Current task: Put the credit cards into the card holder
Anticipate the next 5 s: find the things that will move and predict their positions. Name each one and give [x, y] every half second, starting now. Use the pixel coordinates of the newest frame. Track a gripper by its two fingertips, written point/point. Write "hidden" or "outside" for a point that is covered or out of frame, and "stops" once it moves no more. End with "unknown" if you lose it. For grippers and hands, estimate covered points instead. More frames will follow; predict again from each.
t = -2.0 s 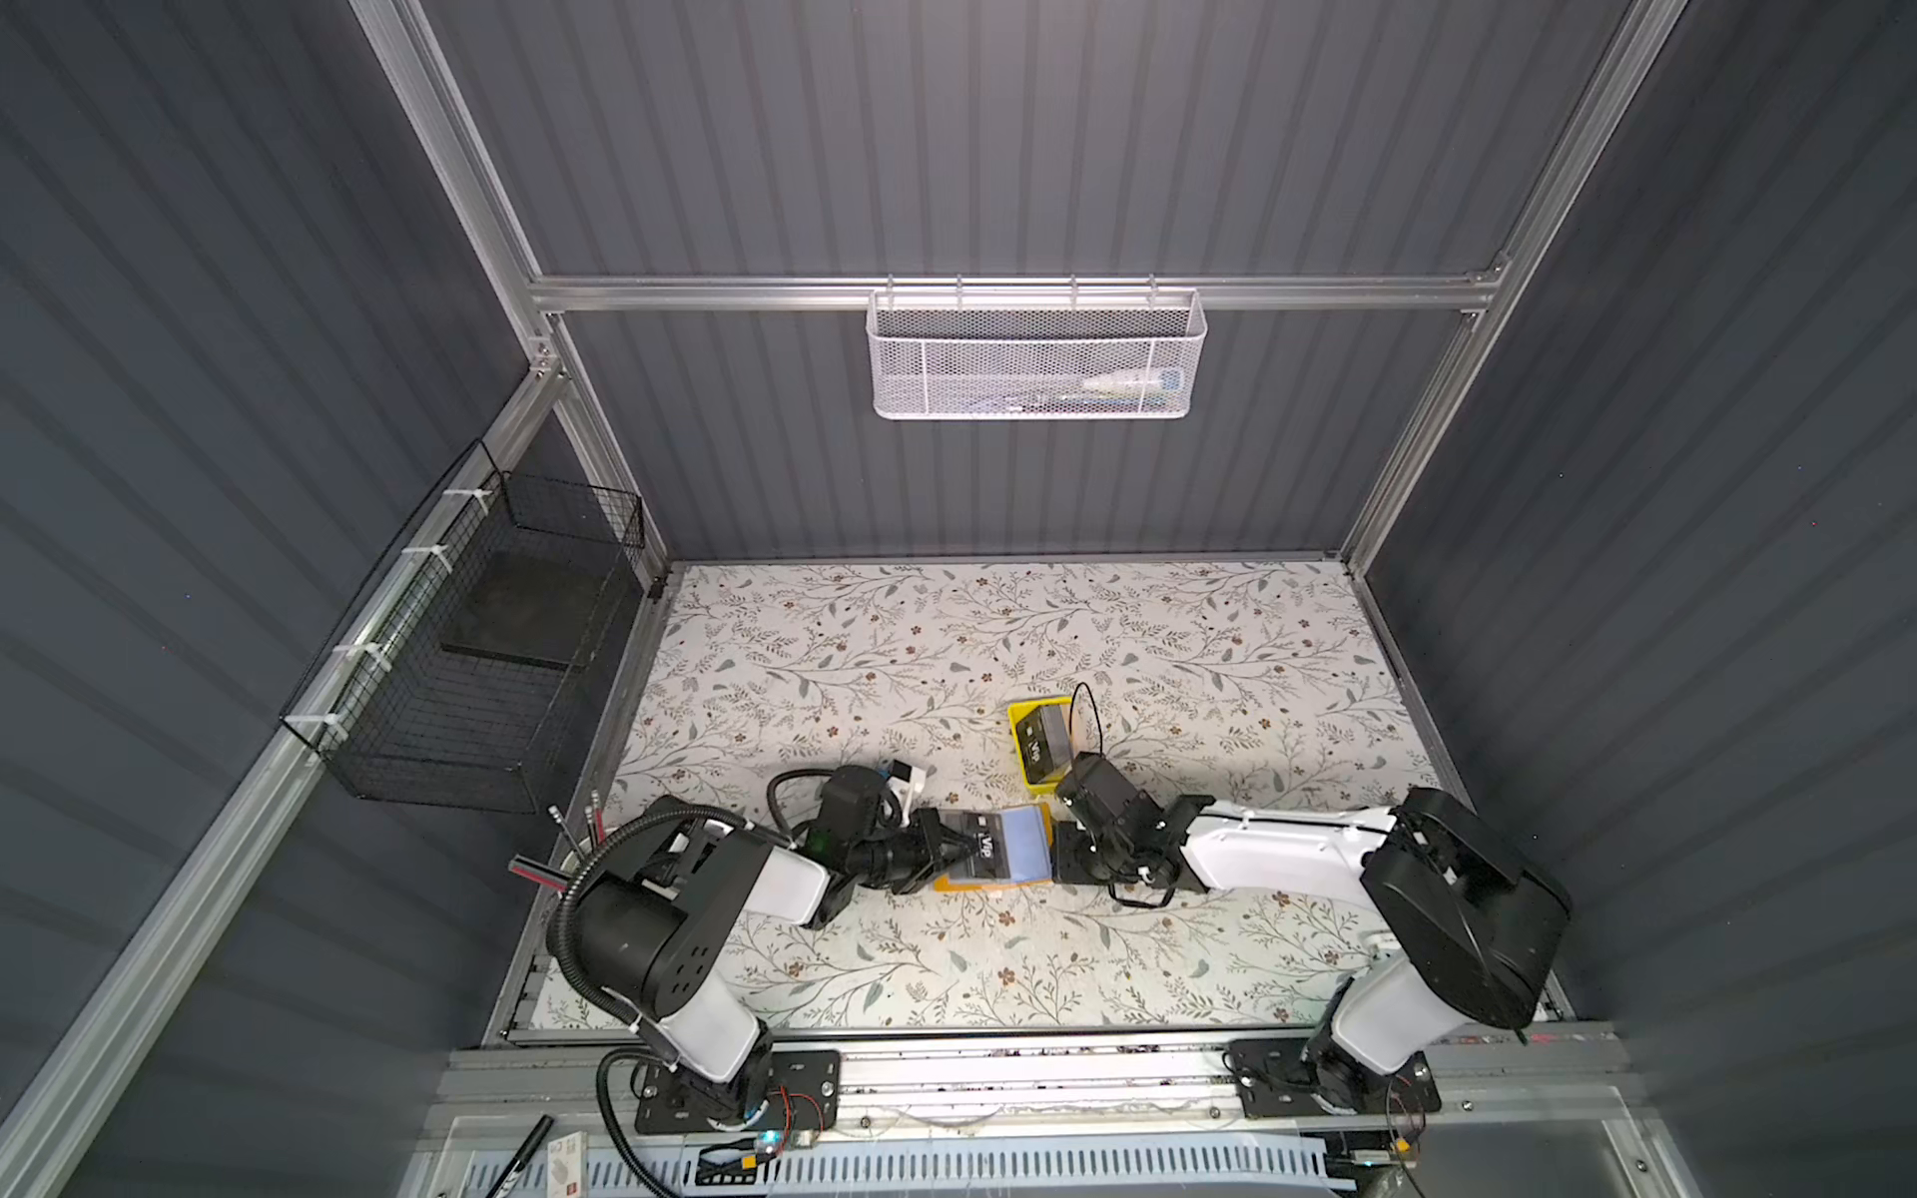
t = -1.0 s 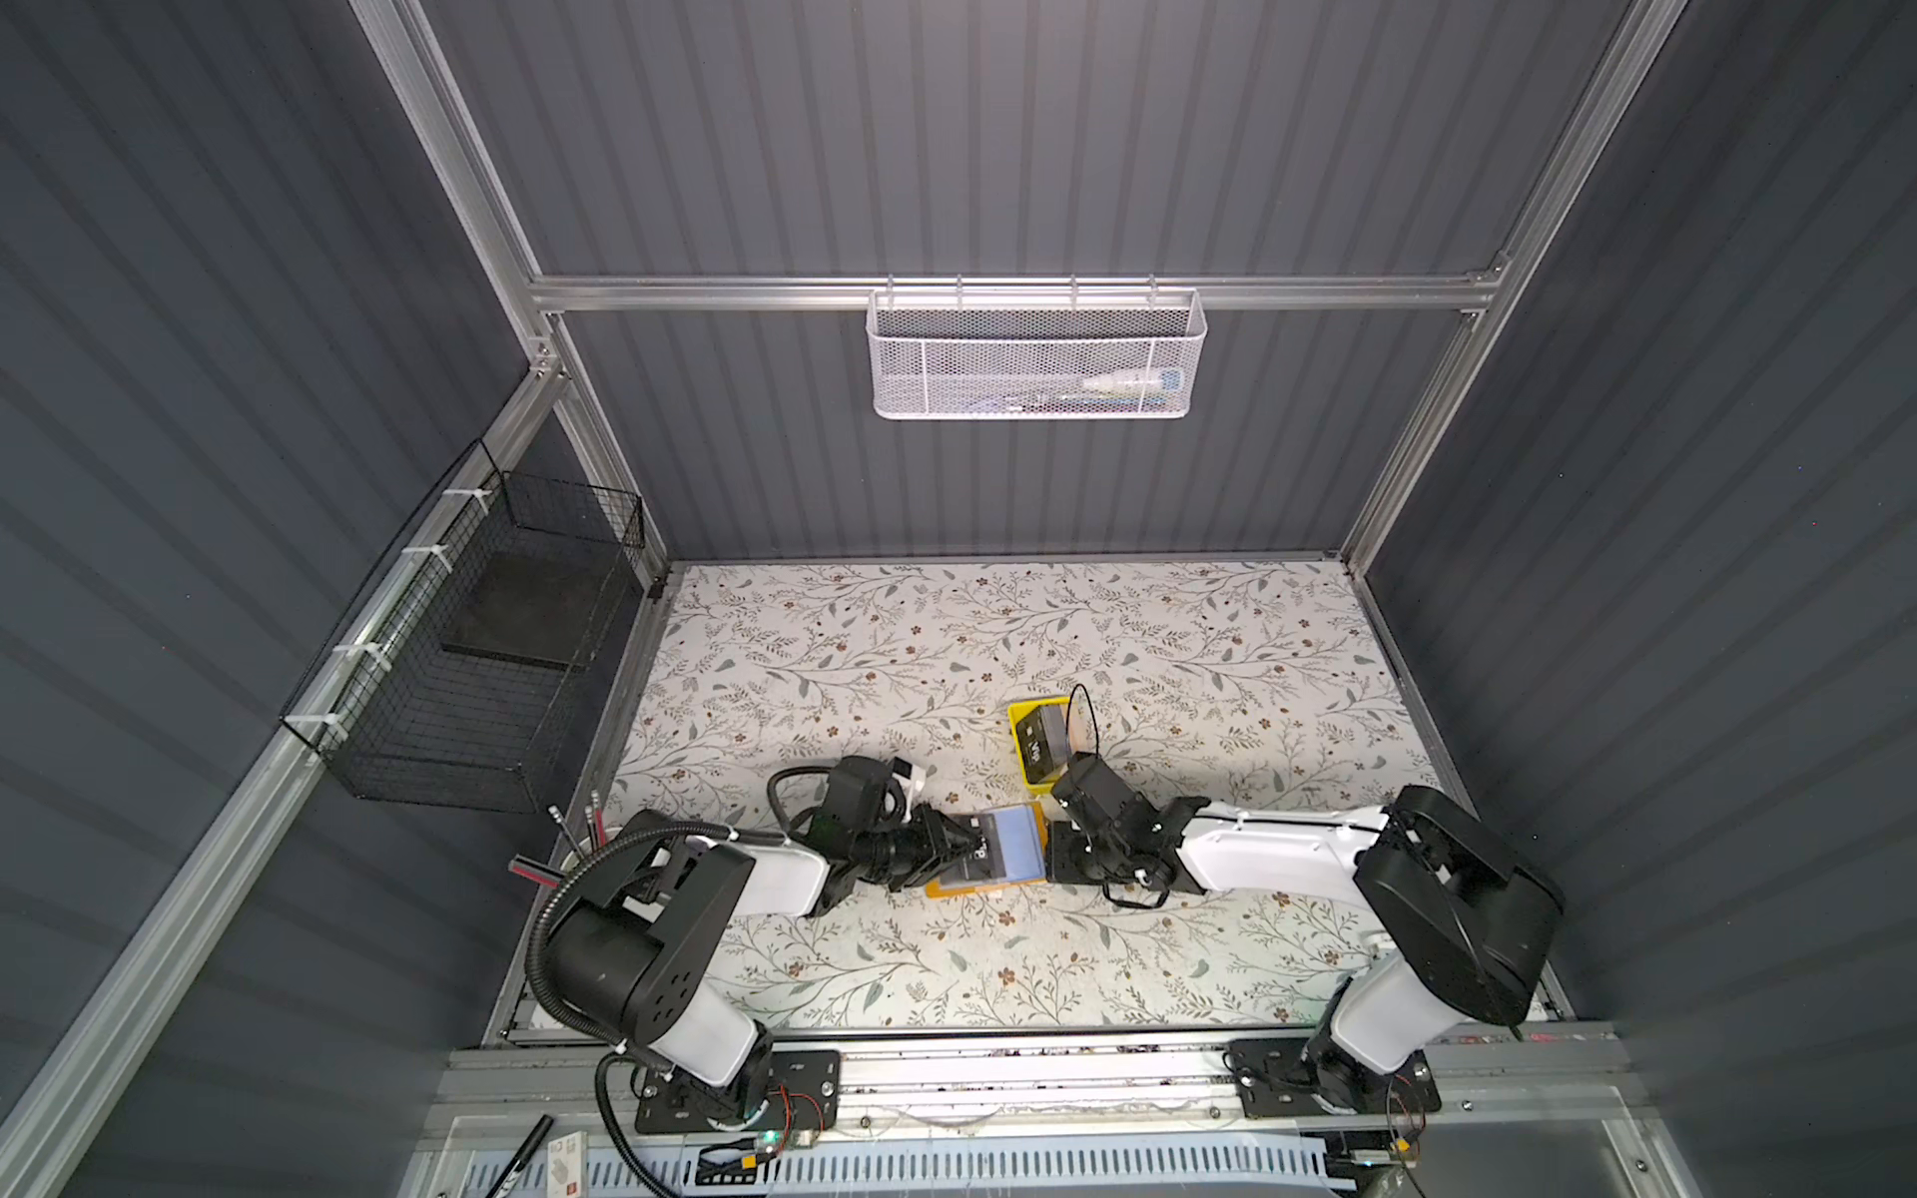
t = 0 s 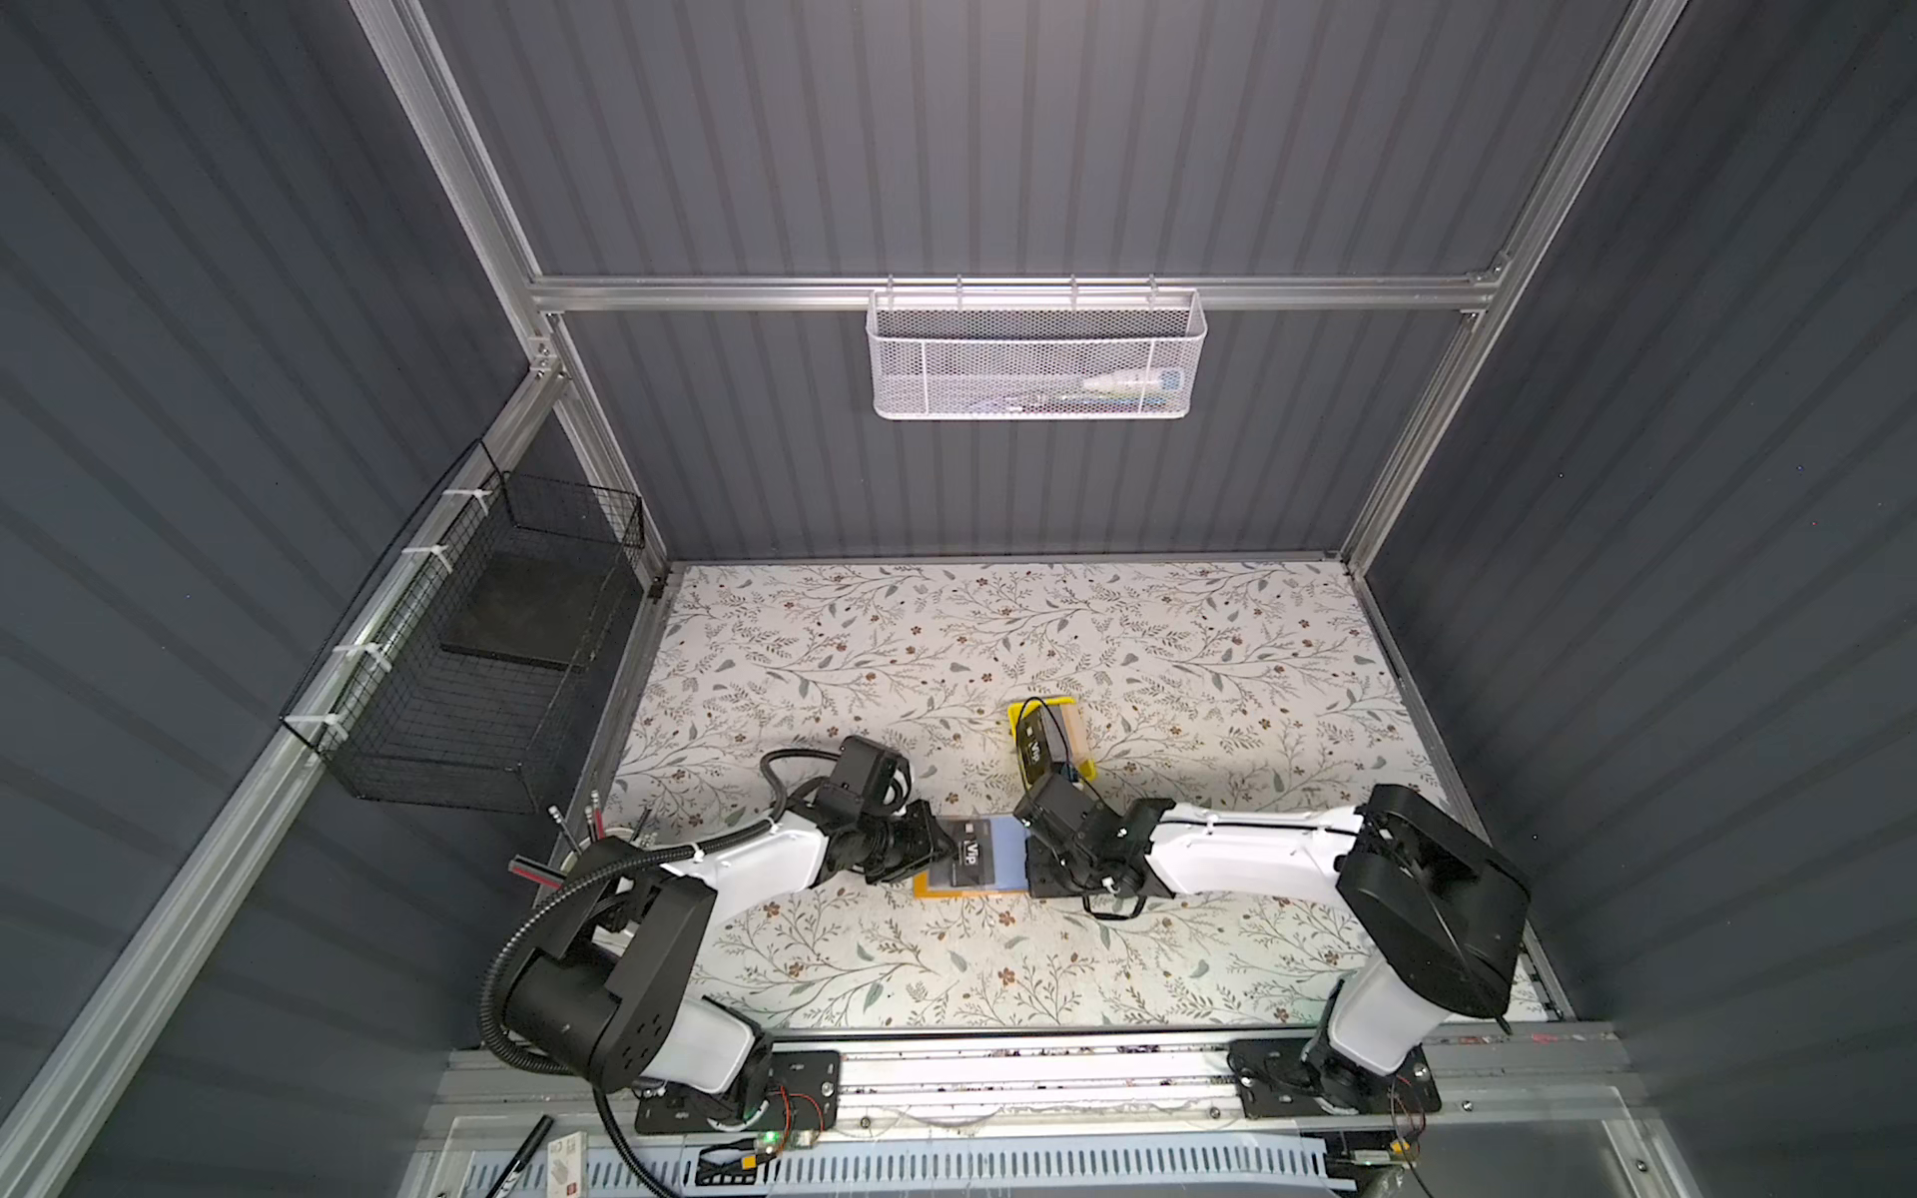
black credit card: [962, 851] [971, 851] [984, 851] [995, 851] [1005, 851] [1010, 851] [1012, 851] [1009, 845] [1009, 845] hidden hidden
left gripper: [953, 842]/[949, 854] [967, 845]/[965, 856] [979, 845]/[976, 855] [986, 845]/[982, 854] [986, 847]/[982, 856] [987, 850]/[984, 860] [991, 848]/[988, 860] [991, 851]/[988, 860] [991, 851]/[988, 860] [976, 825]/[973, 834] [961, 822]/[958, 831]
right gripper: [1027, 866]/[1027, 878] [1027, 866]/[1027, 878] [1027, 866]/[1027, 878] [1033, 864]/[1033, 876] [1048, 859]/[1048, 871] [1056, 853]/[1056, 865] [1048, 851]/[1048, 863] [1039, 854]/[1039, 866] [1036, 854]/[1036, 866] [1015, 841]/[1015, 853] [999, 832]/[1000, 844]

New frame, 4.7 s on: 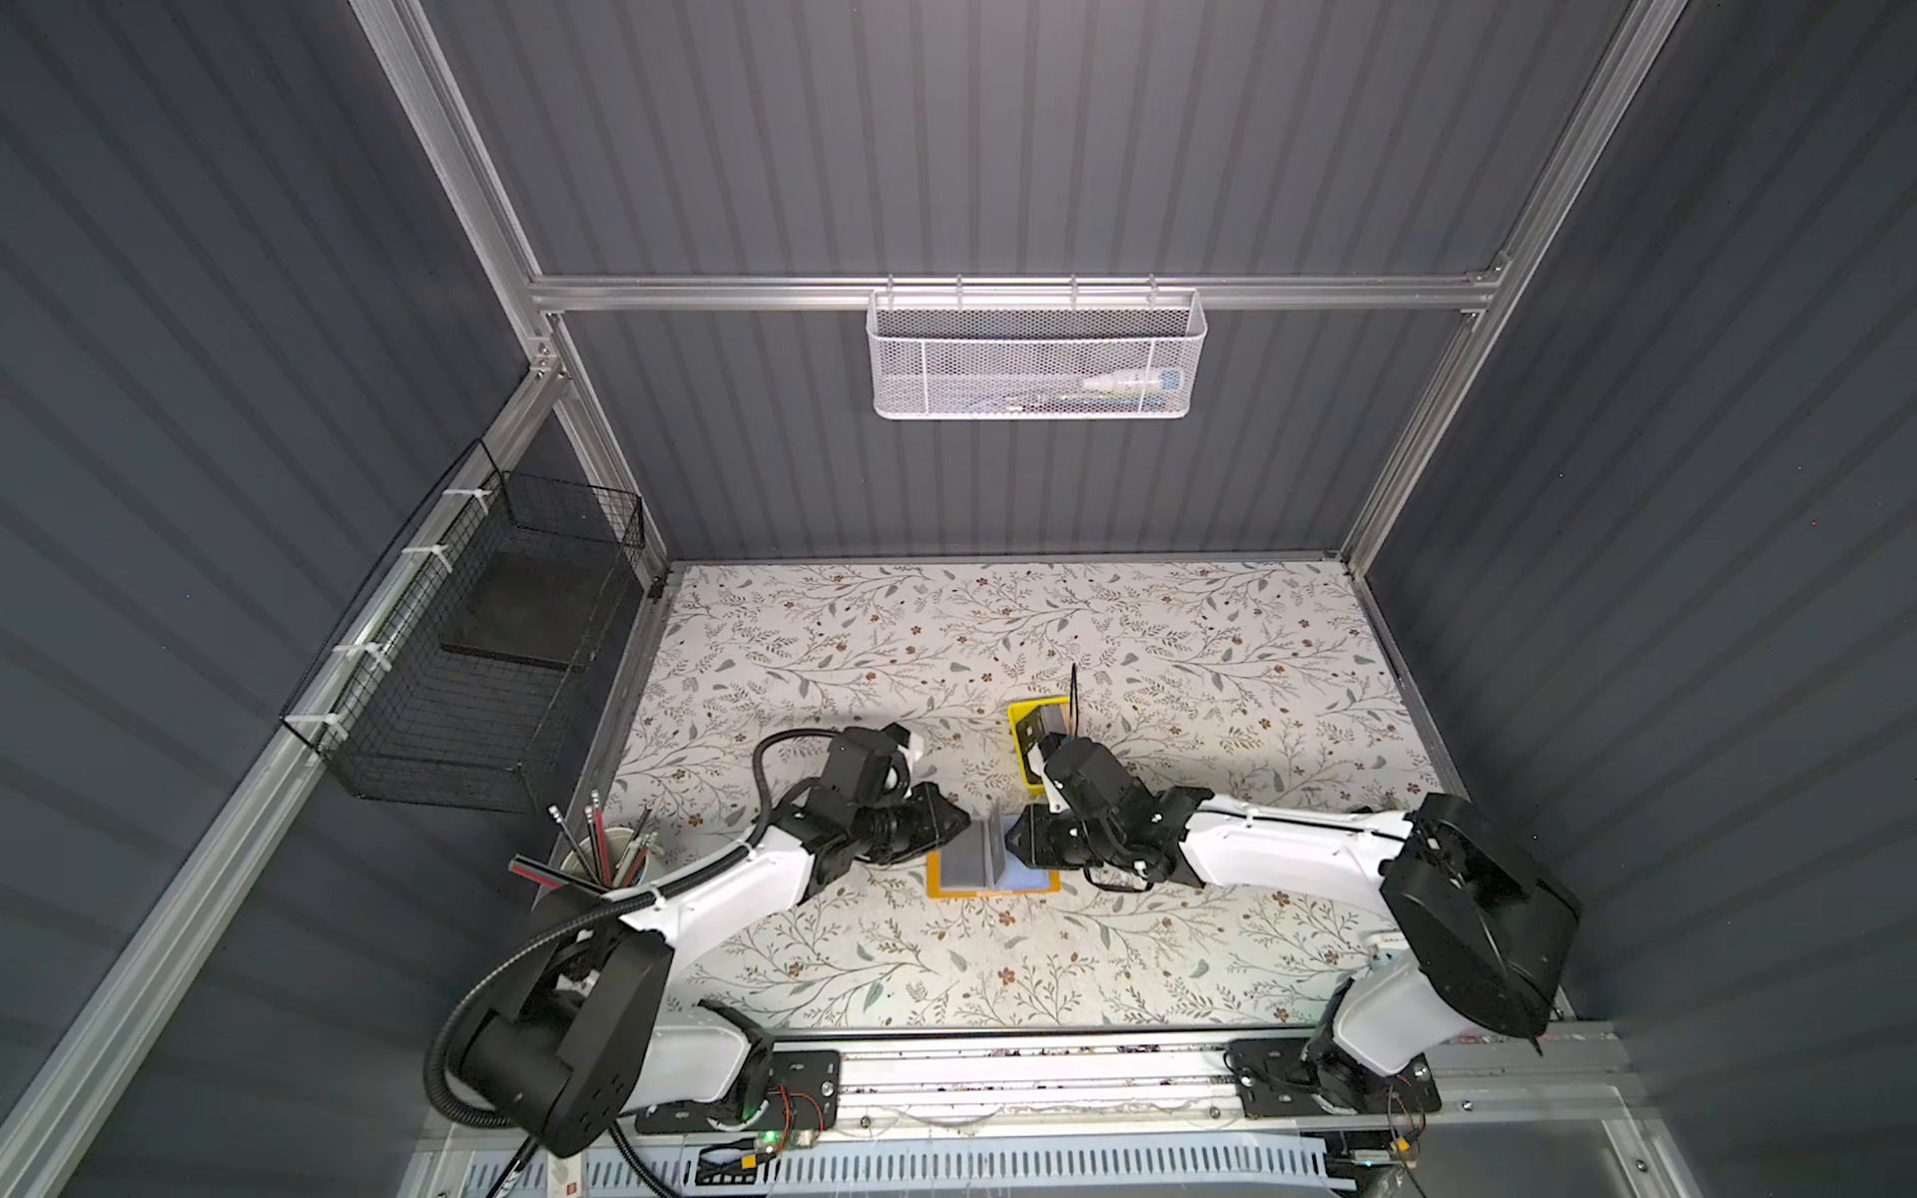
left gripper: [970, 815]/[968, 824] [953, 828]/[950, 837] [962, 810]/[959, 819] [984, 776]/[983, 785] [1008, 747]/[1006, 758] [1027, 728]/[1024, 742] [1035, 723]/[1032, 741] stops
right gripper: [1006, 836]/[1006, 848] [993, 829]/[995, 841] [1016, 800]/[1019, 812] [1056, 759]/[1059, 773] [1067, 733]/[1069, 749] [1056, 725]/[1056, 745] stops

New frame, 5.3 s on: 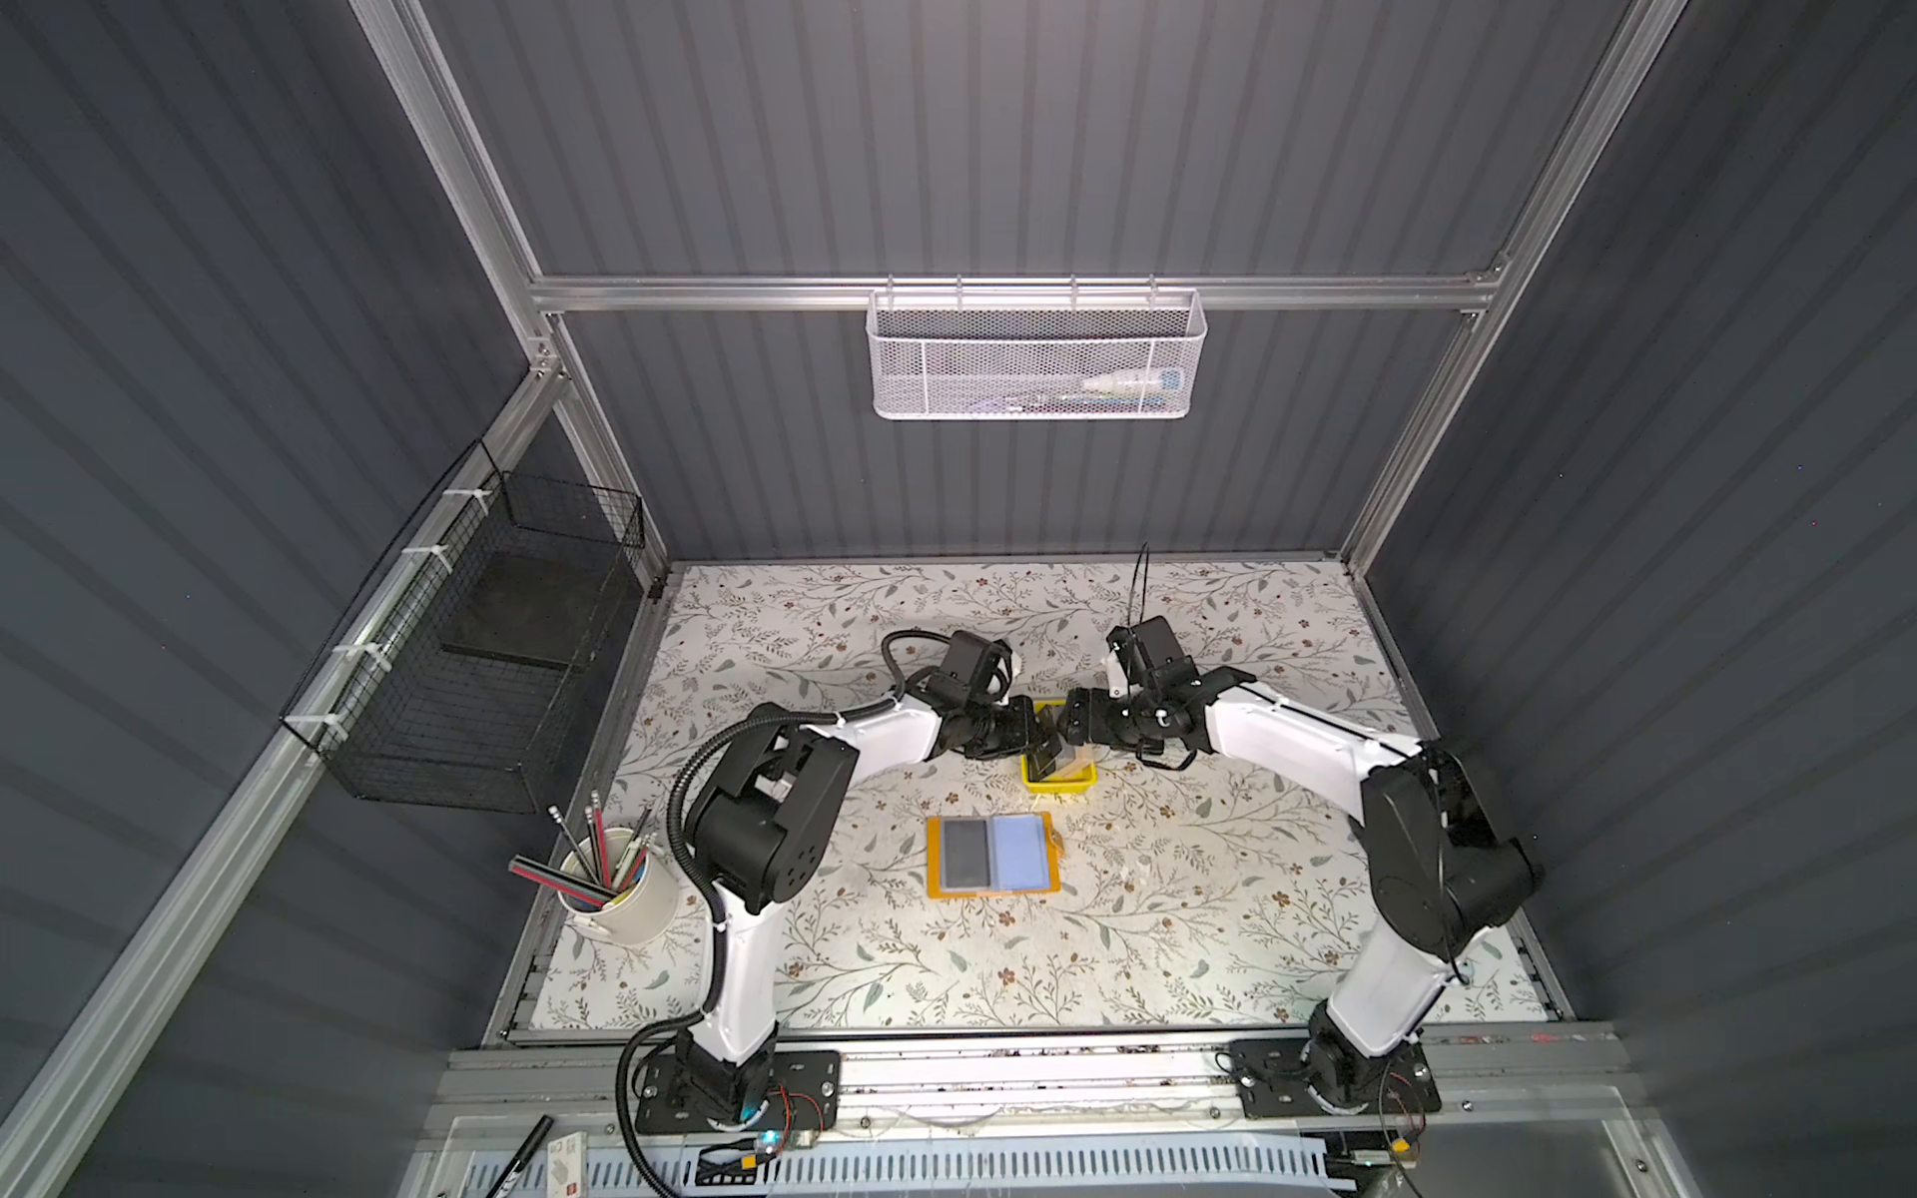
black credit card: [1045, 746] [1045, 746] [1045, 746] [1045, 744] [1045, 741] [1050, 741] [1062, 757] [1073, 790] stops
left gripper: [1048, 725]/[1045, 743] [1048, 725]/[1045, 743] [1048, 725]/[1045, 743] [1048, 725]/[1045, 743] [1044, 725]/[1041, 743] [1033, 742]/[1030, 756] [1016, 781]/[1013, 790] [999, 814]/[996, 823] [1015, 806]/[1012, 815] [1026, 806]/[1023, 815] [1030, 806]/[1027, 815]
right gripper: [1060, 713]/[1060, 734] [1060, 719]/[1063, 734] [1056, 723]/[1059, 738] [1053, 727]/[1056, 740] [1054, 728]/[1056, 738] [1061, 737]/[1061, 746] [1072, 766]/[1072, 775] [1085, 800]/[1085, 809] stops

